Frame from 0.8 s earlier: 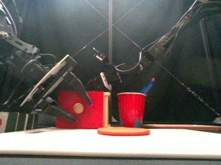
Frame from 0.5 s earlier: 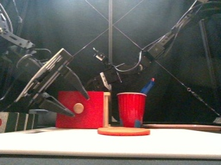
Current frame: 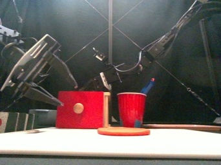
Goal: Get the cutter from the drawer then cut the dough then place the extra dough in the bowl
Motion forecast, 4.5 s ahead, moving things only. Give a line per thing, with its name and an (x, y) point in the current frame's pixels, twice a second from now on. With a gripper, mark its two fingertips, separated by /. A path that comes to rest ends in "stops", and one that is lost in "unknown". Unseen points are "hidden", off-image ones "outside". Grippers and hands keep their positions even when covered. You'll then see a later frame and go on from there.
round metal cutter with handle: hidden hidden hidden hidden hidden hidden hidden (86, 88) (111, 90) (151, 92)
robot's left gripper: (65, 104)/(82, 79) (83, 61)/(85, 34) (81, 33)/(77, 15) (78, 33)/(74, 17) (74, 40)/(70, 25) (70, 39)/(64, 24) (69, 41)/(64, 26) (67, 46)/(63, 32) (67, 48)/(64, 34) (67, 52)/(66, 39)
robot's right gripper: (75, 91)/(76, 91) (75, 88)/(75, 88) (77, 72)/(78, 72) (92, 69)/(92, 70) (84, 79)/(88, 84) (81, 89)/(85, 93) (80, 94)/(84, 97) (79, 81)/(81, 83) (105, 55)/(105, 57) (164, 67)/(160, 69)

